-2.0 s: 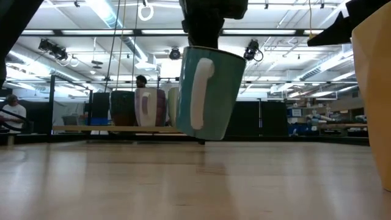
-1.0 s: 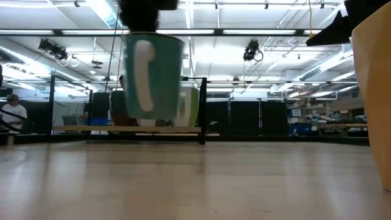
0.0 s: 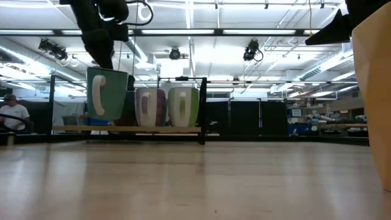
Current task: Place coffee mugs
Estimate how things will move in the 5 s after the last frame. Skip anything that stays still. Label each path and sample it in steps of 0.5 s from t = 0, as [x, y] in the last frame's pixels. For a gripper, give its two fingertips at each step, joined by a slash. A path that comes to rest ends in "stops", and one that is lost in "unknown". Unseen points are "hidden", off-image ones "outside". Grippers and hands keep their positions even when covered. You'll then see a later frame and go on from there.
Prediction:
teal mug with white handle: [107, 94] [111, 97] [115, 101] [118, 103] stops
robot's left gripper: [114, 78]/[113, 78] [117, 84]/[116, 84] [120, 87]/[120, 87] [124, 92]/[124, 92] [123, 93]/[123, 93] [123, 93]/[123, 93] [123, 94]/[123, 94] stops

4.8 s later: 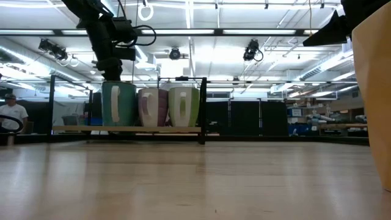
robot's left gripper: [121, 94]/[121, 94] [117, 95]/[118, 95] [111, 97]/[113, 97] [111, 97]/[113, 97] [110, 97]/[114, 96] [112, 86]/[117, 85] [107, 68]/[113, 65] [86, 68]/[90, 69] [77, 93]/[80, 97] [87, 84]/[85, 88] [90, 94]/[87, 99]

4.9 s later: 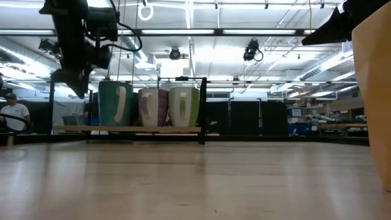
teal mug with white handle: [115, 104] [117, 104] [121, 104] stops
robot's left gripper: [87, 93]/[84, 98] [97, 92]/[95, 97] [105, 89]/[104, 94] [105, 87]/[104, 91] [102, 97]/[104, 97] [114, 91]/[120, 90] [129, 80]/[133, 79] [139, 85]/[140, 89] [137, 93]/[137, 97] [128, 97]/[129, 100] [138, 87]/[140, 90]
robot's right gripper: [302, 44]/[302, 44] [302, 44]/[302, 44] [302, 44]/[302, 44] [302, 44]/[302, 44] [301, 42]/[301, 42] [298, 44]/[298, 44] [298, 44]/[298, 44] [296, 42]/[296, 42] stops

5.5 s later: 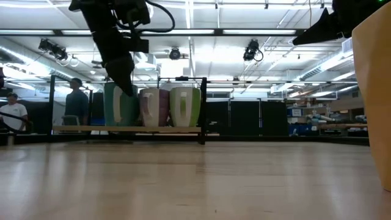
robot's left gripper: [131, 93]/[132, 96] [131, 86]/[133, 89] [134, 72]/[139, 72] [111, 80]/[118, 81] [108, 91]/[116, 91] [110, 94]/[117, 94] [105, 87]/[112, 87] [99, 90]/[107, 91] [101, 95]/[108, 96] stops

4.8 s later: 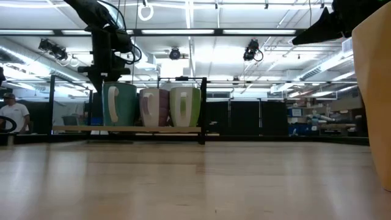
robot's left gripper: [102, 96]/[110, 97] [101, 96]/[110, 97] [99, 93]/[108, 96] [105, 90]/[114, 92] [100, 93]/[109, 95] [103, 94]/[113, 95] [104, 94]/[114, 95] [103, 94]/[113, 95] [105, 95]/[115, 95] [106, 93]/[115, 94] [115, 102]/[125, 102]

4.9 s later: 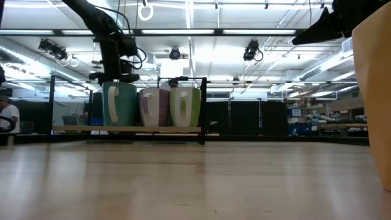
robot's left gripper: [114, 100]/[123, 101] [115, 102]/[124, 103] [119, 82]/[126, 83] [161, 41]/[163, 40] [184, 24]/[185, 17] [213, 34]/[209, 28] [260, 29]/[246, 38] outside/[289, 22] [241, 58]/[227, 67] [181, 33]/[169, 31] outside
robot's right gripper: [292, 43]/[292, 43] [292, 43]/[292, 43] [292, 43]/[292, 43] [292, 43]/[292, 43] [292, 45]/[292, 45] [284, 56]/[284, 56] [279, 62]/[279, 62] [284, 72]/[284, 72] [296, 45]/[295, 47] [346, 10]/[327, 28] outside/[365, 50]

